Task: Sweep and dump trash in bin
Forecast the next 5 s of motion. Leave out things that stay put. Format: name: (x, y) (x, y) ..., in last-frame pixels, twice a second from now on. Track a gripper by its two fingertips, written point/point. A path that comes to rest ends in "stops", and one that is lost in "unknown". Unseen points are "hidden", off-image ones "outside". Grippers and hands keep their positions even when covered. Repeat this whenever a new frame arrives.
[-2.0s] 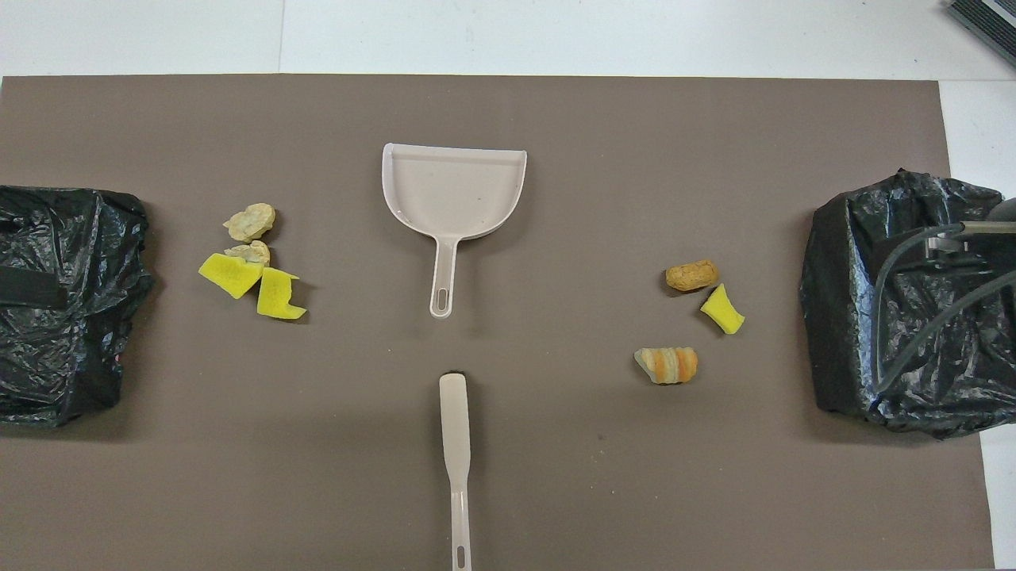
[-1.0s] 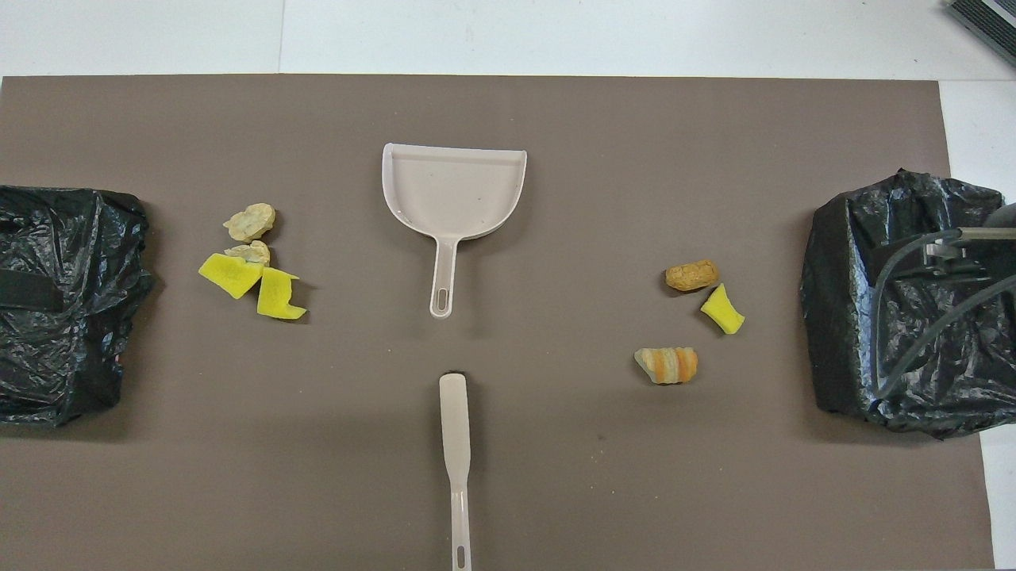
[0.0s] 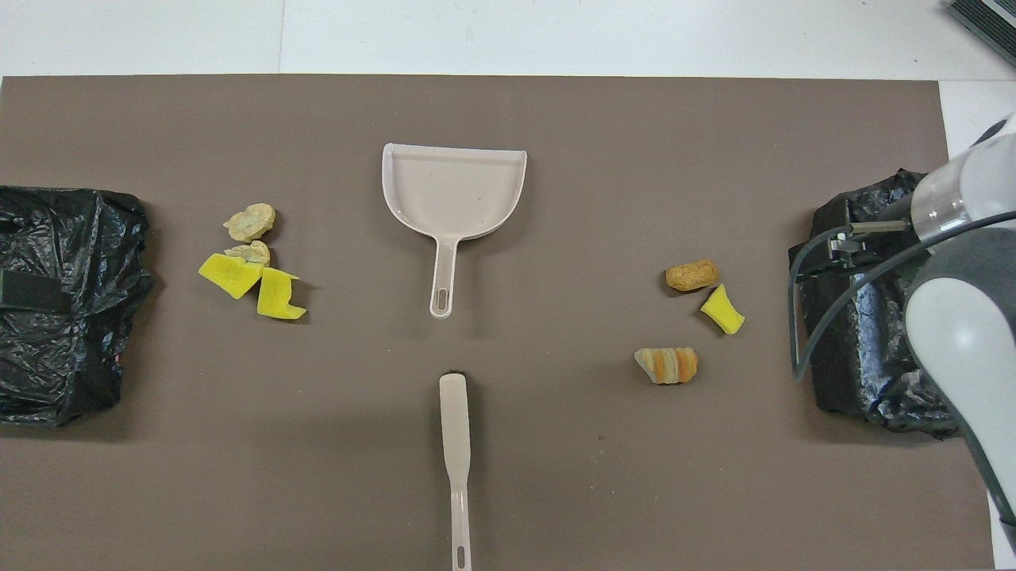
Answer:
beige dustpan: (452, 214) (452, 214) (452, 214) (452, 214) (452, 214) (452, 214) (452, 214) (452, 214) (455, 211) (462, 203) (495, 194)
beige hand brush: (457, 468) (457, 468) (457, 468) (457, 468) (457, 468) (457, 468) (457, 468) (459, 468) (431, 464) (359, 458) (265, 431)
robot's left gripper: (59, 303)/outside (86, 310)/outside (232, 335)/(153, 333) (379, 412)/(310, 401) (459, 484)/(397, 471) (481, 506)/(420, 495) (486, 512)/(428, 504) (473, 517)/(446, 514) (442, 523)/(424, 521) (386, 519)/(367, 518) (276, 478)/(255, 481)
robot's right gripper: (874, 271)/(795, 272) (820, 239)/(746, 243) (746, 223)/(676, 227) (695, 227)/(628, 233) (639, 237)/(575, 241) (576, 255)/(514, 252) (510, 249)/(451, 240) (475, 267)/(417, 261) (460, 273)/(432, 271) (467, 268)/(447, 266) (539, 258)/(519, 265)

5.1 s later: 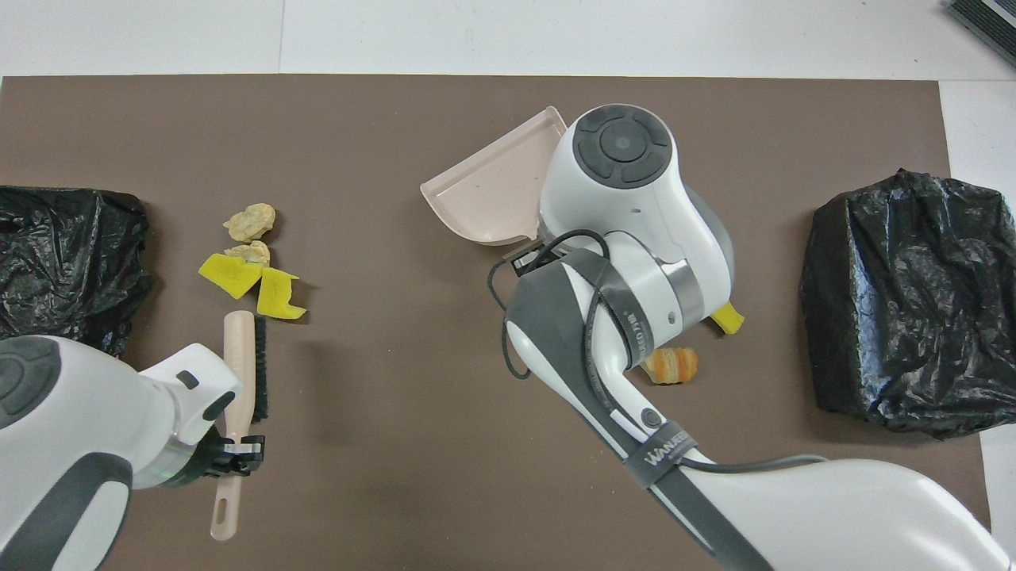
beige dustpan: (511, 192) (546, 249) (557, 292) (556, 302) (556, 309) (557, 320) stops
beige hand brush: (237, 419) (142, 315) (167, 308) (204, 312) (315, 331) (375, 347) (368, 337) (327, 299) (374, 293) (478, 373) (425, 350)
striped bread piece: (249, 222) (249, 222) (249, 222) (249, 222) (283, 212) stops
flat pale food scrap: (248, 255) (248, 255) (248, 255) (255, 255) (340, 246) (392, 252) (399, 255) (405, 263) (424, 266) (521, 334) (515, 333)
yellow-green sponge piece: (230, 274) (230, 274) (231, 274) (244, 273) (350, 253) (407, 236) (409, 234) (411, 238) (427, 240) (524, 305) (520, 301)
notched yellow sponge piece: (279, 295) (279, 295) (280, 295) (284, 295) (372, 292) (411, 291) (426, 294) (432, 300) (435, 302) (530, 368) (523, 368)
robot's left gripper: (247, 466)/(226, 468) (157, 357)/(136, 363) (184, 350)/(165, 354) (283, 357)/(265, 360) (377, 380)/(359, 382) (405, 390)/(388, 392) (352, 366)/(333, 366) (326, 318)/(309, 315) (403, 351)/(386, 347) (484, 416)/(466, 413) (390, 373)/(370, 373)
robot's right gripper: (564, 256)/(546, 265) (622, 278)/(611, 295) (638, 296)/(634, 315) (629, 294)/(628, 314) (630, 301)/(630, 321) (632, 306)/(633, 325) (632, 305)/(633, 325) (637, 308)/(639, 328) (640, 311)/(641, 330) (638, 309)/(639, 329) (628, 306)/(628, 326)

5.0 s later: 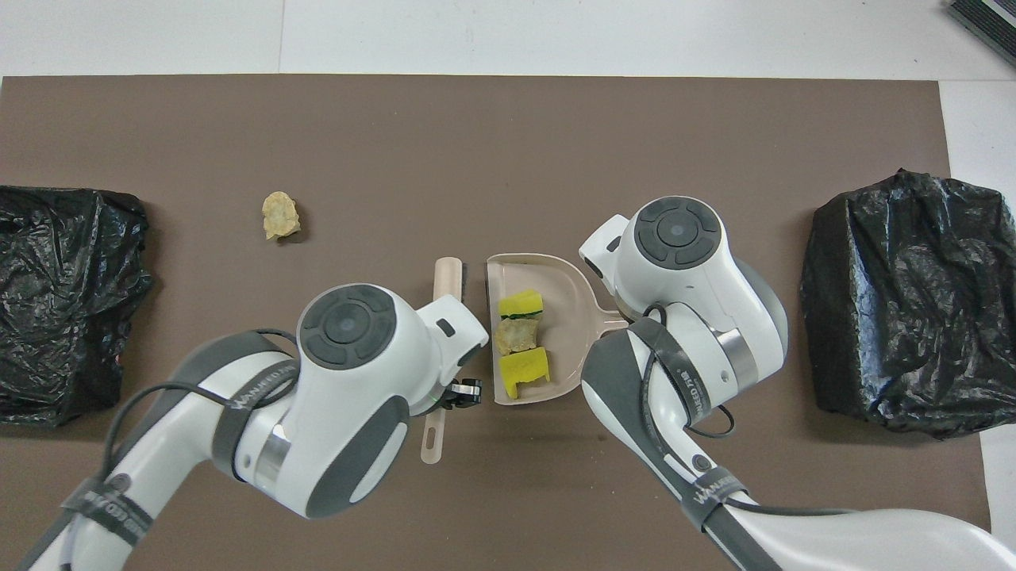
beige dustpan: (559, 327) (551, 311) (563, 325) (557, 324) (551, 324) (547, 325) (548, 328) (549, 327) (549, 321) (548, 308) (635, 302)
beige hand brush: (441, 357) (259, 279) (208, 245) (301, 270) (395, 294) (431, 315) (450, 338) (475, 359) (475, 365) (420, 354) (365, 389)
striped bread piece: (281, 214) (281, 214) (285, 215) (360, 232) (436, 249) (466, 262) hidden (503, 278) (503, 273) (503, 261) (579, 251)
flat pale food scrap: (516, 335) (508, 317) (520, 331) (514, 330) (507, 329) (503, 330) (506, 335) (516, 336) (518, 333) (516, 321) (603, 316)
yellow-green sponge piece: (521, 303) (512, 287) (524, 300) (518, 299) (512, 298) (509, 299) (511, 304) (524, 309) (529, 306) (531, 294) (616, 284)
notched yellow sponge piece: (524, 370) (513, 352) (528, 366) (521, 366) (514, 365) (510, 366) (512, 370) (513, 372) (511, 368) (513, 357) (606, 358)
robot's left gripper: (407, 380)/(388, 380) (221, 310)/(201, 311) (215, 288)/(197, 287) (313, 302)/(297, 300) (409, 333)/(393, 331) (425, 352)/(410, 349) (448, 381)/(433, 376) (472, 410)/(457, 404) (450, 406)/(434, 400) (373, 395)/(354, 395) (360, 434)/(342, 434)
robot's right gripper: (630, 307)/(631, 327) (627, 299)/(626, 318) (641, 310)/(641, 330) (644, 313)/(644, 332) (631, 311)/(631, 330) (620, 313)/(620, 333) (627, 321)/(627, 341) (628, 323)/(627, 342) (623, 316)/(621, 334) (651, 286)/(651, 305) (725, 277)/(729, 298)

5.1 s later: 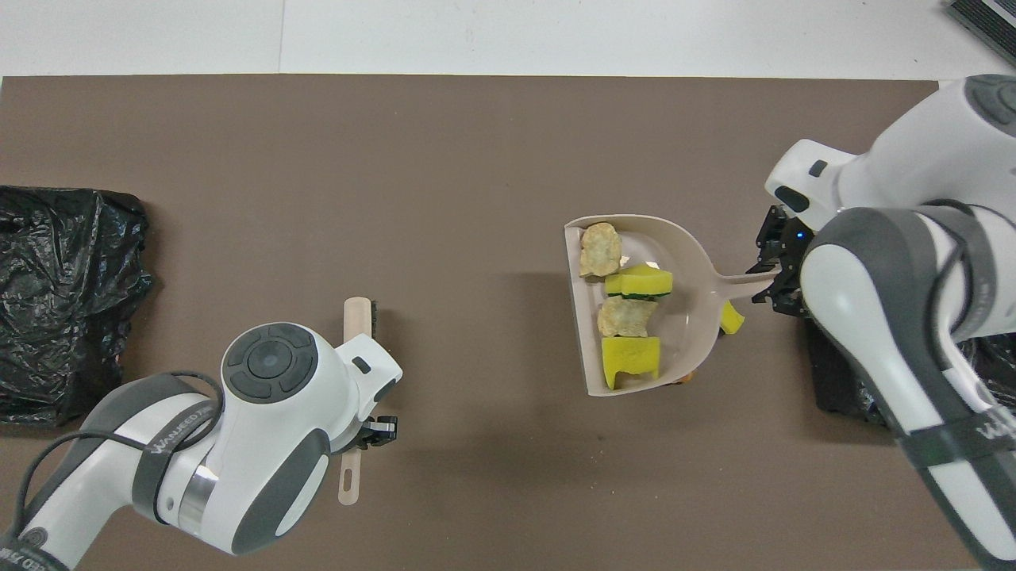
beige dustpan: (657, 301) (788, 311) (949, 323) (1014, 320) (1014, 327) (1014, 325) (1014, 325) (994, 313) (870, 277) (678, 263) (548, 257)
beige hand brush: (354, 398) (371, 409) (389, 431) (392, 443) stops
striped bread piece: (599, 249) (723, 258) (882, 268) (956, 266) (935, 275) (872, 273) stops
flat pale food scrap: (625, 316) (751, 326) (906, 337) (976, 334) (976, 344) (939, 330) (934, 318) hidden hidden (937, 319) (937, 319)
yellow-green sponge piece: (638, 282) (766, 292) (924, 303) (991, 300) (990, 312) (931, 305) (904, 307) hidden (906, 316) stops
notched yellow sponge piece: (630, 358) (758, 370) (912, 380) (986, 376) (984, 385) (940, 379) (938, 373) (940, 373) hidden (940, 373) (940, 373)
robot's left gripper: (364, 439)/(346, 439) (389, 451)/(371, 452) (402, 475)/(384, 475) (406, 483)/(389, 484) (419, 477)/(367, 481) (365, 392)/(301, 409) (270, 379)/(202, 395) (205, 375)/(135, 391) (158, 356)/(80, 372) (90, 346)/outside (62, 342)/outside
robot's right gripper: (754, 275)/(759, 296) (937, 280)/(945, 303) outside outside outside outside outside outside (951, 332)/(924, 340) (697, 335)/(673, 335) (556, 319)/(534, 318)

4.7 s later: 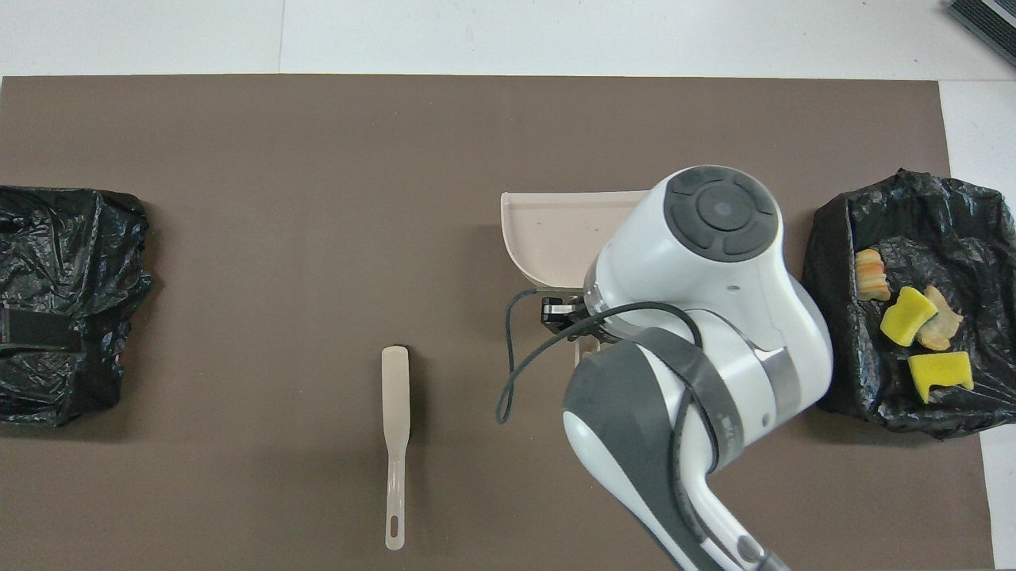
beige dustpan: (581, 266) (519, 249) (476, 239) (468, 246) stops
robot's right gripper: (599, 334)/(576, 332) (532, 311)/(510, 309) (486, 295)/(466, 293) (467, 315)/(419, 311) (505, 354)/(434, 353) (486, 437)/(414, 442) (444, 494)/(376, 503) (430, 485)/(380, 491) (411, 488)/(377, 490) (408, 480)/(381, 481) (410, 473)/(393, 473)

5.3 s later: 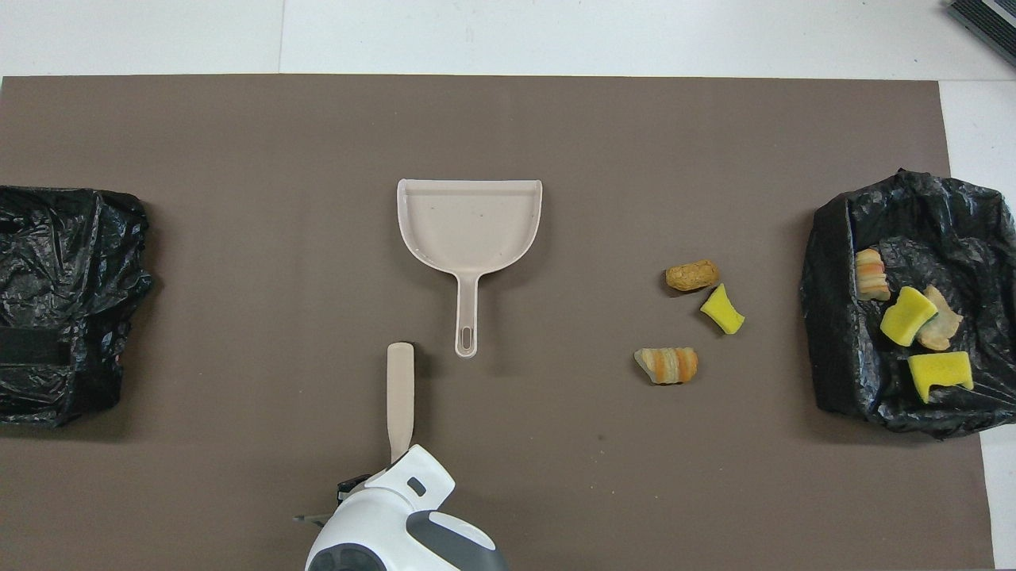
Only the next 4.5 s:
beige hand brush: (398, 443) (443, 446) (502, 456) (571, 437) (661, 411) (735, 391) (771, 375) (804, 358) (782, 356) (745, 355)
small yellow sponge wedge: (722, 309) (722, 309) (722, 309) (722, 309) hidden (722, 309) (722, 309) (722, 309) (716, 309) (688, 312)
robot's right gripper: (423, 470)/(406, 468) (466, 506)/(449, 502) (516, 494)/(498, 489) (615, 472)/(595, 468) (677, 445)/(657, 441) (755, 411)/(734, 409) (817, 387)/(798, 388) (828, 392)/(811, 394) (812, 392)/(796, 396) (773, 386)/(758, 392)

